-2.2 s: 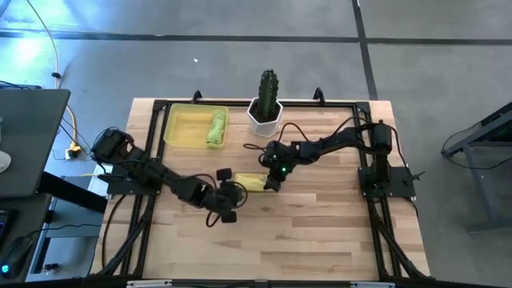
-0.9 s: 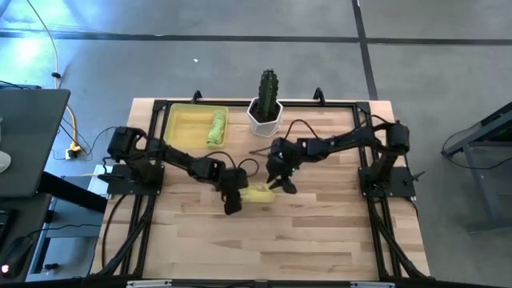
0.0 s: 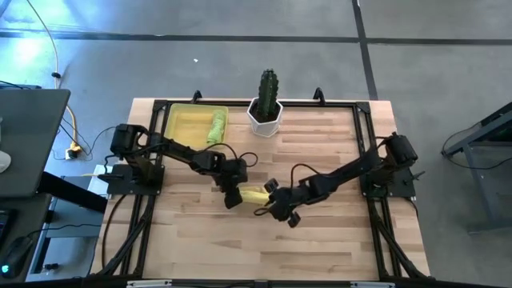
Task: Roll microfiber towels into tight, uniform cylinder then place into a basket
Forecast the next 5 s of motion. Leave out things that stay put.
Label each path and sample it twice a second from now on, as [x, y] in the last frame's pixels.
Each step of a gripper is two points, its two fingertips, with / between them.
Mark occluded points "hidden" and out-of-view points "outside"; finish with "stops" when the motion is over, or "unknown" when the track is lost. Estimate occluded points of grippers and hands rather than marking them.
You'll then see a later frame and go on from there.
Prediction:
robot's left gripper: [237, 199]/[237, 199] [237, 199]/[237, 199] [237, 199]/[238, 200] [239, 197]/[239, 200] [234, 188]/[234, 193] [235, 182]/[236, 187] [251, 188]/[251, 198] [252, 183]/[253, 194] [246, 183]/[248, 193] [246, 187]/[247, 189] [250, 183]/[250, 184]
robot's right gripper: [268, 210]/[264, 205] [266, 200]/[263, 194] [266, 198]/[262, 188] [265, 193]/[265, 190] [268, 195]/[268, 194] [268, 195]/[268, 194] [268, 195]/[268, 193] [268, 195]/[267, 193] [268, 195]/[267, 193] [268, 195]/[267, 189] [284, 181]/[283, 174]

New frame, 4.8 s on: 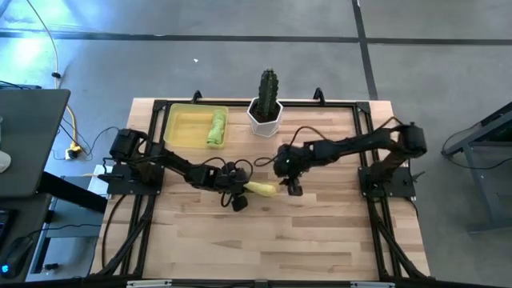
yellow microfiber towel: [258, 188] hidden hidden [206, 126] [208, 127] hidden hidden hidden [206, 130] stops
robot's left gripper: [248, 188]/[248, 188] [252, 163]/[252, 163] [207, 122]/[207, 122] [194, 126]/[194, 126] [201, 131]/[202, 131] [204, 134]/[207, 135] [204, 126]/[211, 129] [208, 131]/[214, 134] [209, 128]/[215, 132] [202, 126]/[208, 131] [206, 117]/[210, 121]
robot's right gripper: [278, 185]/[277, 178] [292, 171]/[291, 164] [301, 165]/[301, 158] [304, 163]/[304, 156] [303, 163]/[303, 156] [304, 163]/[304, 156] [306, 164]/[306, 157] [307, 165]/[307, 157] [307, 165]/[307, 157] [309, 165]/[309, 158] [314, 154]/[314, 146]

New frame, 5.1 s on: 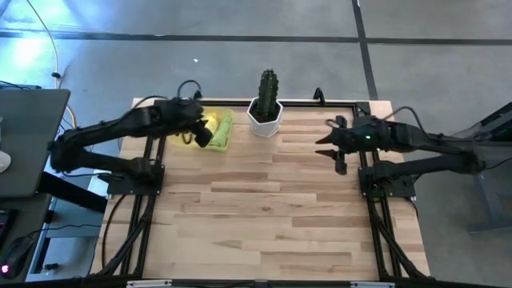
robot's left gripper: [204, 117]/[208, 121] [194, 132]/[196, 136] [183, 136]/[185, 141] [198, 153]/[200, 157] [213, 156]/[215, 160] [213, 154]/[214, 158] [208, 155]/[210, 158] [206, 157]/[209, 161] [206, 155]/[209, 158] [199, 135]/[201, 137] [180, 115]/[184, 116]
robot's right gripper: [316, 151]/[316, 144] [316, 155]/[317, 149] [313, 158]/[313, 152] [312, 160]/[313, 154] [312, 163]/[312, 158] [312, 164]/[312, 158] [312, 164]/[312, 158] [312, 164]/[313, 158] [315, 162]/[316, 156] [323, 150]/[324, 145] [326, 139]/[329, 135]

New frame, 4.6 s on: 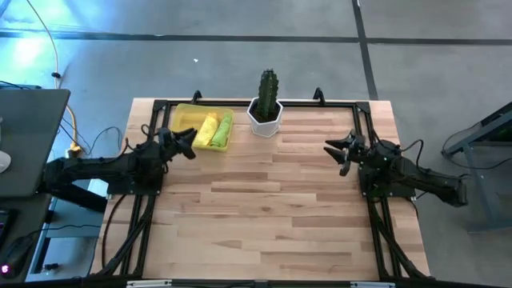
robot's left gripper: [196, 130]/[198, 132] [177, 113]/[180, 113] [173, 110]/[176, 110] stops
robot's right gripper: [324, 147]/[325, 142] [327, 137]/[330, 133] [331, 130]/[335, 126] stops

